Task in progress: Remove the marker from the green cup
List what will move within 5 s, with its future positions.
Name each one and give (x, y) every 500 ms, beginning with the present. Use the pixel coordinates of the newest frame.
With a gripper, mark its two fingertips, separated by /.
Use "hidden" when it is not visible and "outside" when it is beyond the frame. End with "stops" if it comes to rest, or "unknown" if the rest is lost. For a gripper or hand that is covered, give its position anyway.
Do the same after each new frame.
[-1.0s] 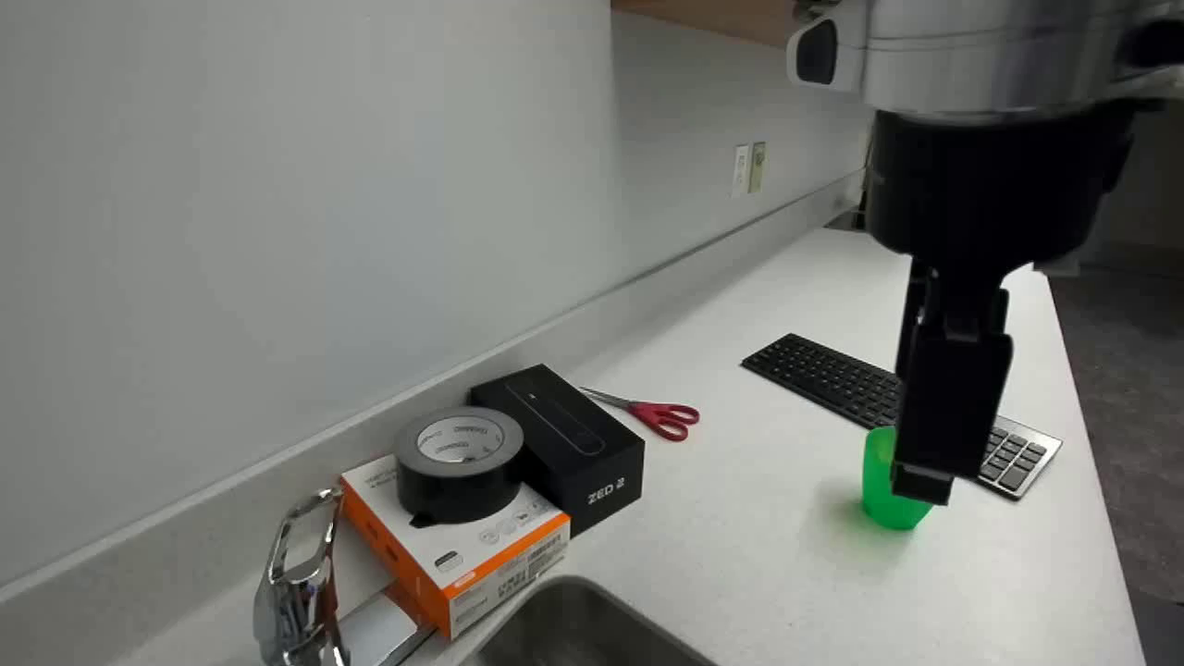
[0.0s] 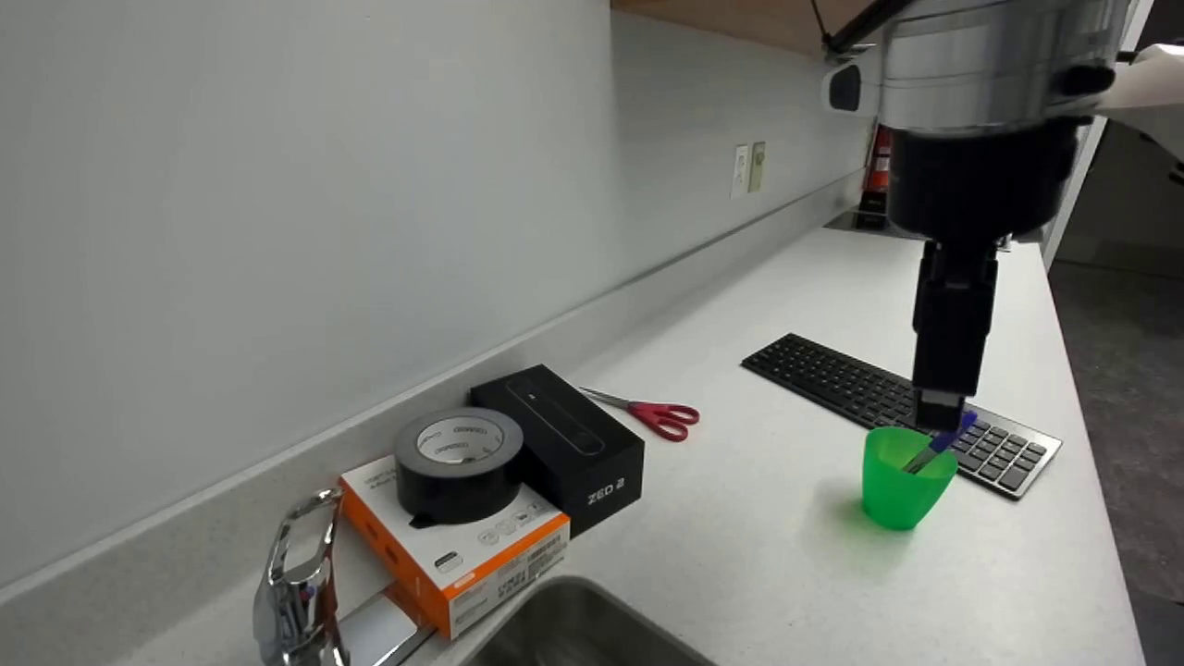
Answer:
gripper: (942, 343)/(934, 420) (986, 293)/(978, 357) (991, 290)/(984, 354) (993, 299)/(995, 360) (1007, 321)/(1020, 369) (1005, 330)/(1018, 379) (994, 363)/(1010, 415) (986, 387)/(1004, 440) (973, 401)/(985, 452) (965, 398)/(975, 447) (964, 425)/(969, 452)

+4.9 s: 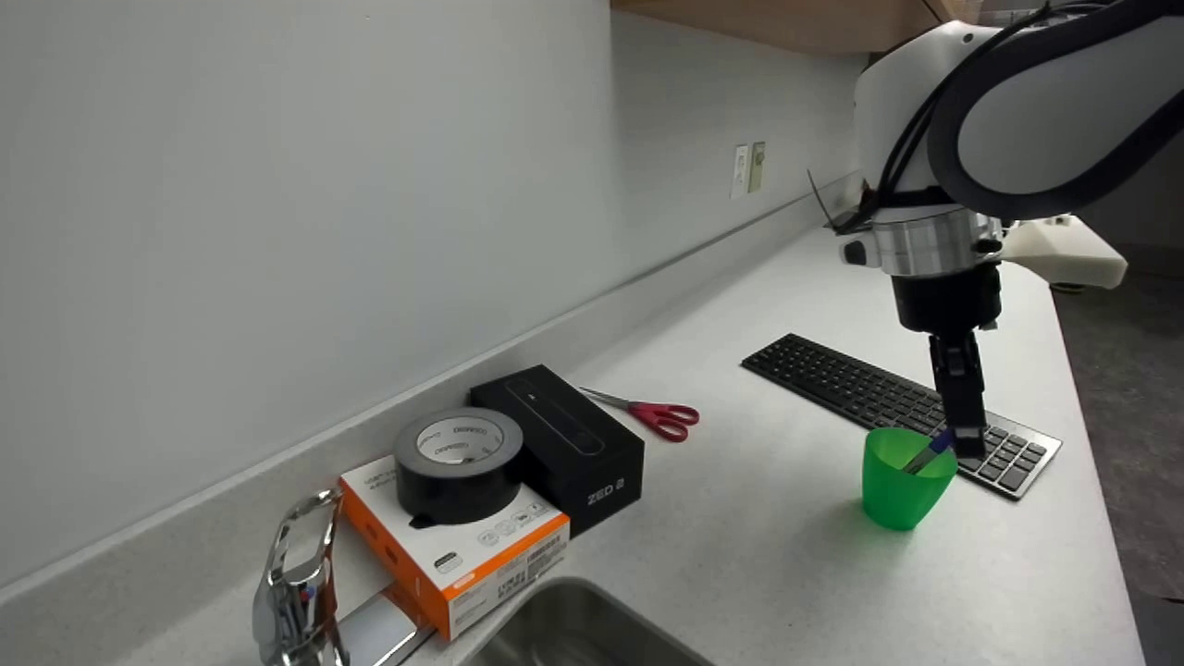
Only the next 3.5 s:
grey marker with blue cap: (925, 457) (933, 439) (942, 422) (957, 387) (858, 453) (801, 493) (791, 518) (784, 540)
gripper: (965, 418)/(971, 452) (966, 436)/(968, 444) (982, 409)/(985, 417) (1016, 366)/(1024, 375) (906, 437)/(911, 450) (847, 489)/(850, 502) (824, 479)/(833, 528) (818, 462)/(832, 536)

